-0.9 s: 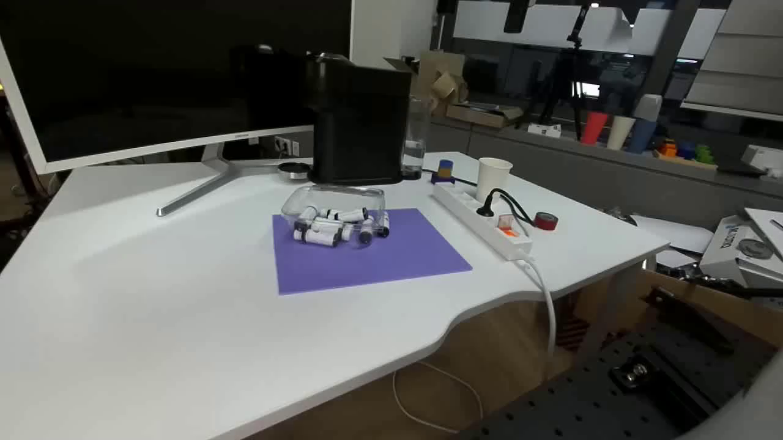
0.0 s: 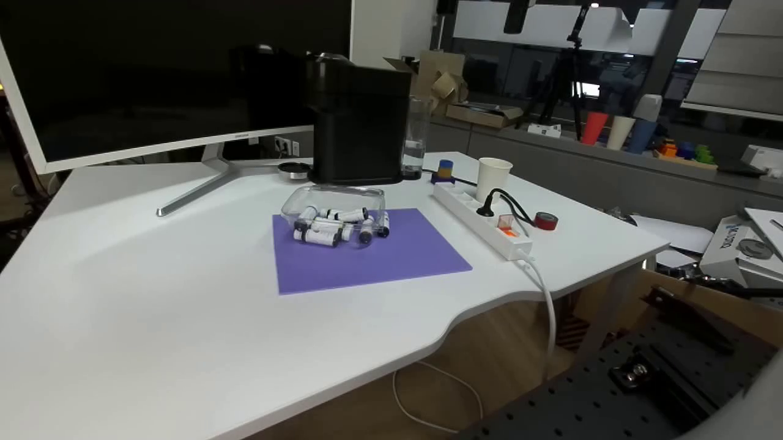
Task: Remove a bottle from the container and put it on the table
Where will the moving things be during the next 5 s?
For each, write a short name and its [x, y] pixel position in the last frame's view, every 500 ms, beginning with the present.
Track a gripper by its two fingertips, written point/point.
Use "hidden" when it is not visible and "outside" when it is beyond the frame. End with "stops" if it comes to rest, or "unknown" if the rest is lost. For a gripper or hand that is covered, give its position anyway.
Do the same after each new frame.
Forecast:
gripper: [508, 31]/[448, 15] [495, 52]/[444, 49] [458, 98]/[420, 108] [441, 121]/[408, 137] [422, 144]/[399, 160] [391, 173]/[386, 189] [371, 182]/[379, 197] [360, 189]/[365, 205] [356, 192]/[355, 210] [360, 199]/[355, 218] [365, 212]/[361, 224]

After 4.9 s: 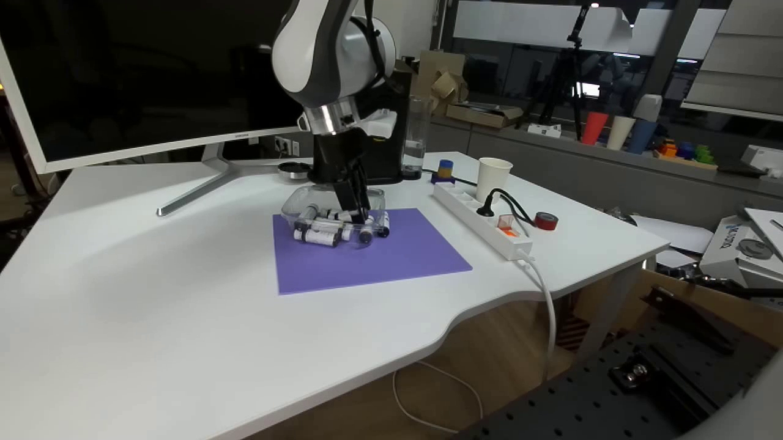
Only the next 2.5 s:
small white-labelled bottle with dark cap: [347, 216] [346, 214] [354, 181] [406, 179] [436, 199] [434, 228]
gripper: [364, 209]/[359, 223] [363, 213]/[361, 219] [370, 174]/[366, 180] [420, 168]/[415, 173] [460, 200]/[453, 205] [448, 225]/[440, 231]

